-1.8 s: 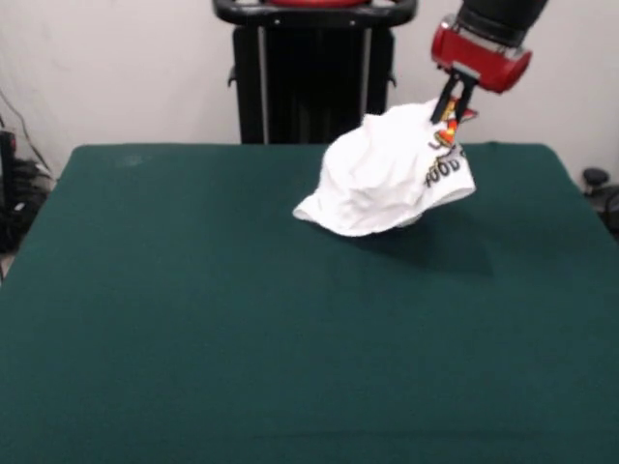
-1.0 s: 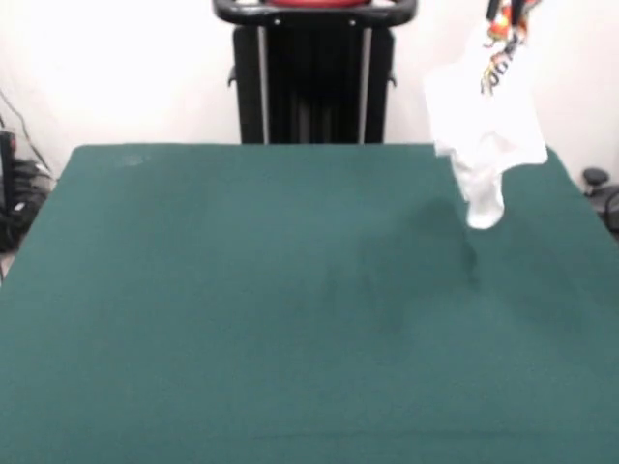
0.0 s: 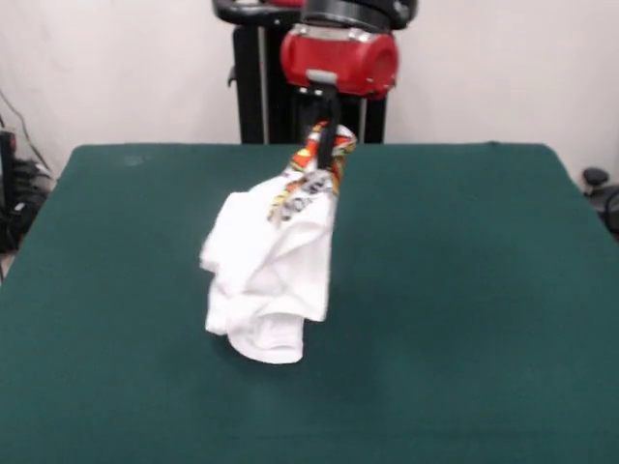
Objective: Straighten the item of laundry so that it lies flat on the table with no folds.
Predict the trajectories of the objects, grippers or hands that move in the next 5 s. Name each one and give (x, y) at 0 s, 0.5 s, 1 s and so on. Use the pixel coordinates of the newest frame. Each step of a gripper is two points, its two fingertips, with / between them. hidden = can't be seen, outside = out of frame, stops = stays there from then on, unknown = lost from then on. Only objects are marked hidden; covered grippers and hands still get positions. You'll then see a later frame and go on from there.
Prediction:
white printed T-shirt: (277, 255) (394, 250) (500, 230) (561, 214) (492, 207) (406, 249) (386, 214) (370, 202) (348, 206) (301, 193) (278, 192)
gripper: (313, 163)/(313, 163) (439, 163)/(439, 163) (554, 143)/(554, 143) (608, 115)/(608, 115) (497, 103)/(497, 103) (386, 172)/(386, 172) (374, 184)/(374, 184) (352, 175)/(352, 175) (303, 147)/(303, 147) (249, 122)/(249, 122) (219, 132)/(219, 132)

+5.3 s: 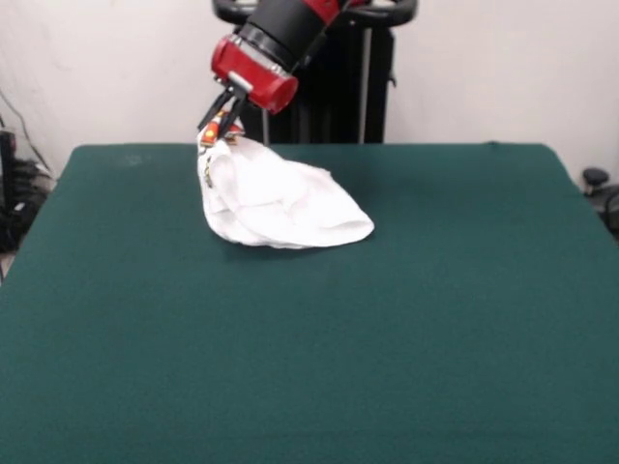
white printed T-shirt: (273, 195) (228, 202) (202, 204) (203, 231) (212, 246) (219, 246) (220, 246) (220, 246) (220, 246) (216, 250) (215, 251)
gripper: (209, 135)/(209, 135) (185, 131)/(185, 131) (185, 115)/(185, 115) (214, 185)/(214, 185) (261, 223)/(261, 223) (308, 232)/(276, 225) (311, 214)/(277, 204) (299, 224)/(265, 211) (253, 254)/(222, 238) (234, 281)/(205, 266) (233, 289)/(205, 274)

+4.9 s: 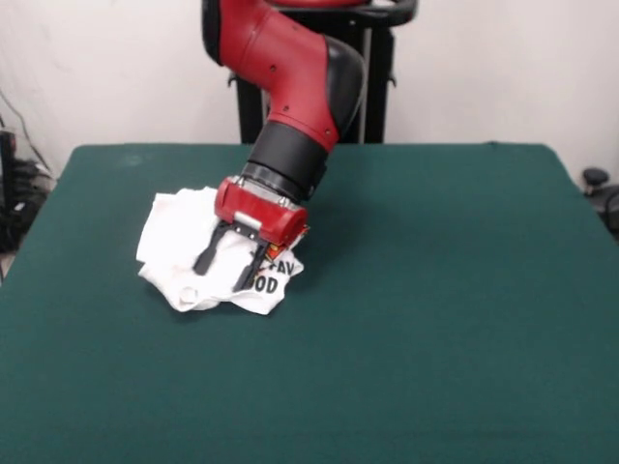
white printed T-shirt: (216, 251) (214, 251) (202, 249) (190, 236) (206, 208) (268, 160) (311, 112) (337, 79) (301, 107) (274, 145) (282, 172)
gripper: (234, 289)/(205, 274) (228, 288)/(205, 277) (204, 276)/(204, 276) (185, 250)/(185, 250) (205, 190)/(205, 190) (245, 131)/(245, 131) (269, 72)/(269, 72) (316, 25)/(316, 25) (283, 54)/(283, 54) (245, 74)/(245, 74) (244, 91)/(244, 91)

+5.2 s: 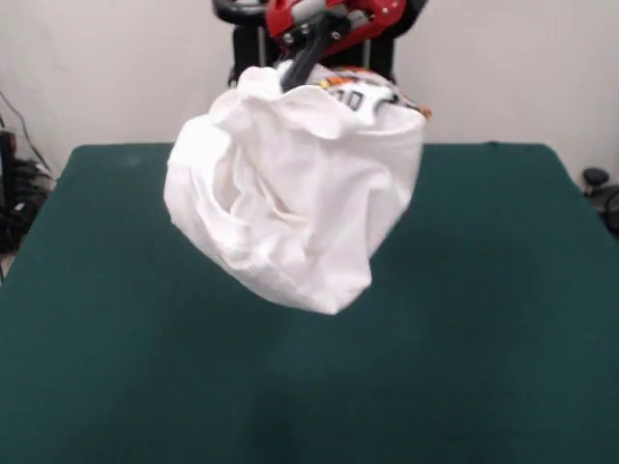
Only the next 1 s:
white printed T-shirt: (296, 182) (312, 314) (320, 381)
gripper: (288, 87)/(275, 93) (346, 66)/(300, 87) (300, 25)/(256, 52)

